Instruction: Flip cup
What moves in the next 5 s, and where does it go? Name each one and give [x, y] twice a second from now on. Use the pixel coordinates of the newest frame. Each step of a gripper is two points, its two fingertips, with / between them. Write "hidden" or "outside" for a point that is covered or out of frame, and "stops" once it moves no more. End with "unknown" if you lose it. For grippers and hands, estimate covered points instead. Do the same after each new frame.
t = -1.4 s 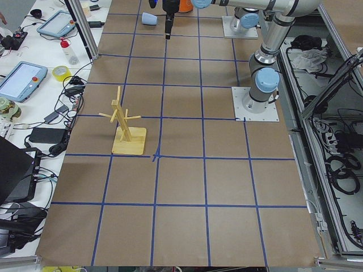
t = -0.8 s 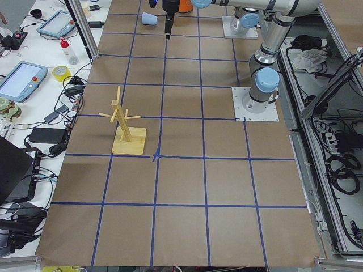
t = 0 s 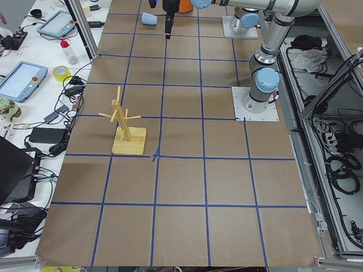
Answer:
light blue cup: [149, 19] [149, 19] [149, 19] [149, 19] [149, 19] [149, 19] [145, 17] [141, 25] [147, 40] [153, 52] [157, 61]
robot's right gripper: outside outside outside [144, 17]/[146, 10] [146, 24]/[148, 17] [146, 23]/[147, 17] [144, 22]/[141, 16] [144, 29]/[134, 24] [152, 44]/[141, 42] [162, 57]/[151, 56] [164, 59]/[151, 59]

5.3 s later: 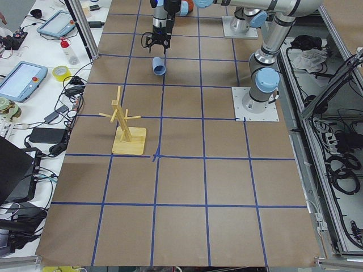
robot's left gripper: [169, 39]/[171, 29] [169, 40]/[171, 29] [166, 43]/[169, 31] [162, 60]/[163, 45] [159, 68]/[160, 53] [161, 67]/[160, 53] [161, 70]/[160, 56] [160, 70]/[158, 56] [159, 66]/[157, 54] [158, 62]/[156, 56] [156, 57]/[155, 56]
robot's right gripper: [164, 54]/[151, 53] [162, 27]/[149, 25] outside outside outside outside outside outside outside outside outside

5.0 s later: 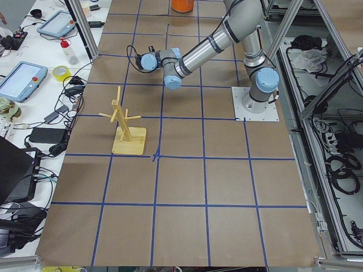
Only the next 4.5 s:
light blue cup: hidden hidden hidden [142, 86] [138, 89] [135, 91] stops
robot's left gripper: [156, 56]/[155, 56] [151, 56]/[151, 56] [149, 73]/[149, 72] [144, 79]/[144, 79] [138, 83]/[138, 82] [138, 86]/[139, 85] [136, 84]/[140, 77] [149, 60]/[153, 51] [168, 39]/[171, 30] [172, 36]/[174, 26]

